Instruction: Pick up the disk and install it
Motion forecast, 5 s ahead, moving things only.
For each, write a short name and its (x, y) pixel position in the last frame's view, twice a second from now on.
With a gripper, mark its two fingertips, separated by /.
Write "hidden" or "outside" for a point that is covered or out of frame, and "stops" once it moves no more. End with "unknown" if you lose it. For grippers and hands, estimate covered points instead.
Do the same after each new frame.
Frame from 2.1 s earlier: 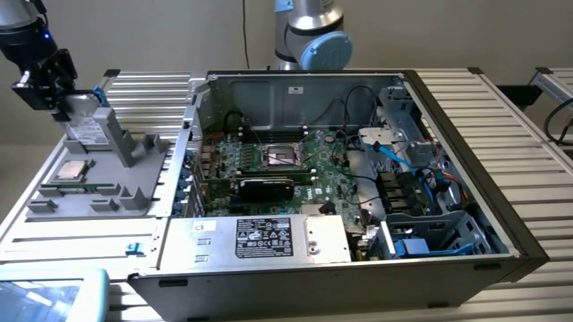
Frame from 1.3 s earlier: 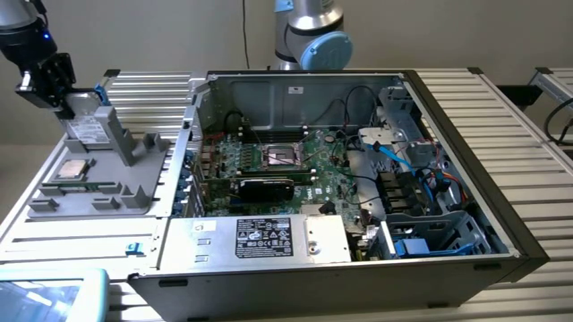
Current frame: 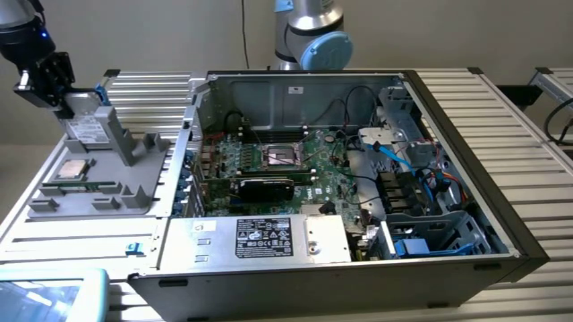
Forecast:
hard disk in blue caddy: (90, 118) (89, 118) (89, 119) (89, 119) (89, 119) (89, 119) (89, 119) (88, 118) (86, 115) (83, 110) (80, 105)
gripper: (70, 108)/(64, 116) (70, 107)/(64, 116) (71, 108)/(64, 117) (71, 107)/(63, 118) (72, 107)/(63, 118) (72, 107)/(63, 118) (71, 108)/(64, 117) (71, 109)/(64, 117) (69, 105)/(62, 113) (66, 99)/(59, 108) (64, 93)/(56, 102)

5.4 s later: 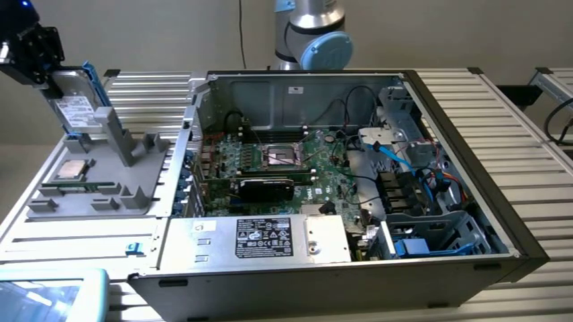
hard disk in blue caddy: (78, 101) (73, 93) (67, 83) (62, 72) (59, 63) (57, 53) (59, 45) (66, 38) (72, 31) (79, 25) (87, 21)
gripper: (61, 88)/(54, 96) (56, 79)/(48, 87) (50, 68)/(42, 76) (45, 57)/(36, 65) (41, 47)/(32, 55) (40, 37)/(30, 44) (42, 27)/(32, 34) (47, 19)/(37, 26) (53, 11)/(44, 18) (60, 3)/(50, 10) outside/(57, 6)

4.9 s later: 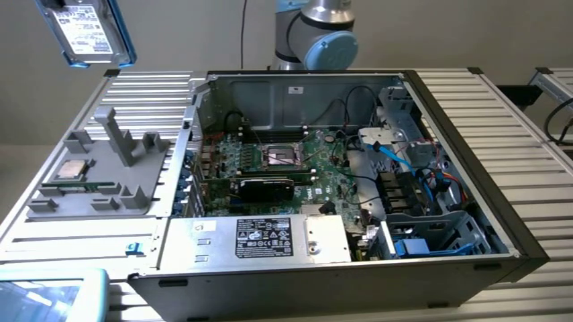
hard disk in blue caddy: (86, 21) (92, 21) (99, 20) (108, 18) (119, 17) (130, 16) (142, 15) (152, 16) (163, 18) (175, 19) (187, 21)
gripper: outside/(55, 6) outside/(60, 6) outside/(68, 4) outside/(78, 2) outside outside outside outside outside outside/(147, 0) outside/(160, 1)

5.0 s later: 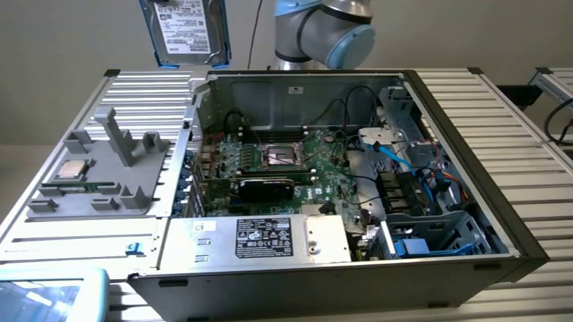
hard disk in blue caddy: (187, 21) (198, 23) (208, 25) (219, 27) (229, 30) (242, 33) (254, 37) (266, 41) (278, 45) (289, 48) (299, 52)
gripper: outside/(160, 1) outside/(172, 2) outside/(183, 4) outside/(191, 8) (209, 2)/(205, 10) (222, 5)/(219, 13) (233, 9)/(230, 17) (245, 13)/(243, 22) (256, 17)/(254, 26) (269, 21)/(269, 31) (282, 25)/(282, 36)

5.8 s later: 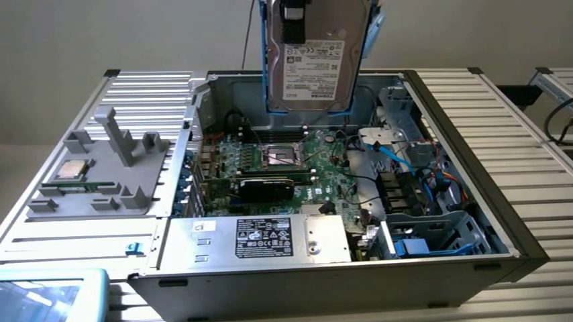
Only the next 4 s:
hard disk in blue caddy: (316, 57) (330, 62) (344, 67) (358, 71) (372, 76) (389, 81) (406, 86) (424, 91) (439, 95)
gripper: (291, 31)/(292, 42) (300, 38)/(301, 50) (311, 46)/(313, 58) (323, 52)/(326, 66) (341, 55)/(346, 69) (358, 57)/(364, 71) (371, 62)/(378, 77) (386, 68)/(394, 83) (405, 72)/(415, 88)

